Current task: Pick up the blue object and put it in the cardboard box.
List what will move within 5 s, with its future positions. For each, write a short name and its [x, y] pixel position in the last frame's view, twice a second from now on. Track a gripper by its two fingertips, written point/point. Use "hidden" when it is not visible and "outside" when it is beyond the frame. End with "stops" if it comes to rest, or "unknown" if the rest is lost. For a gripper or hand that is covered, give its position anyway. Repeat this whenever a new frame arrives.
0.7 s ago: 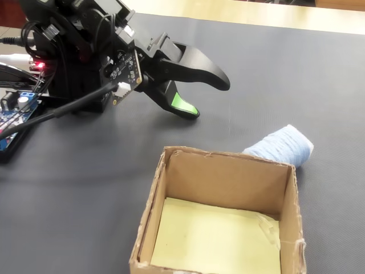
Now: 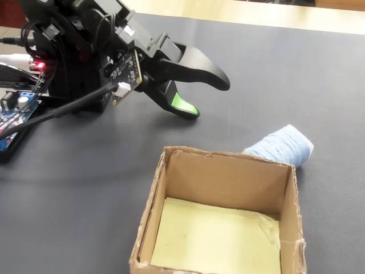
gripper: [225, 100]/[203, 114] [225, 100]/[203, 114] [225, 100]/[203, 114] [225, 100]/[203, 114] [225, 100]/[203, 114] [225, 100]/[203, 114] [225, 101]/[202, 114] [228, 98]/[206, 112] [261, 75]/[240, 92] [290, 115]/[261, 118] [289, 154]/[261, 146]

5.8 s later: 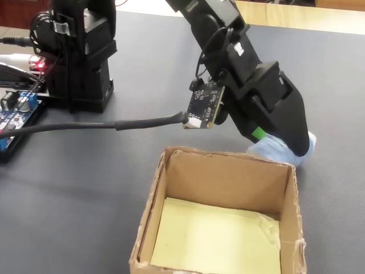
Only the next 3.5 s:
light blue yarn spool: [280, 154] [273, 119] [237, 136] [236, 229] [228, 266] [226, 269] stops
gripper: [306, 149]/[290, 148] [311, 100]/[297, 108] [260, 141]/[251, 147] [253, 166]/[240, 172] [285, 116]/[263, 134] [293, 54]/[267, 80] [233, 97]/[210, 110] [225, 100]/[204, 113]

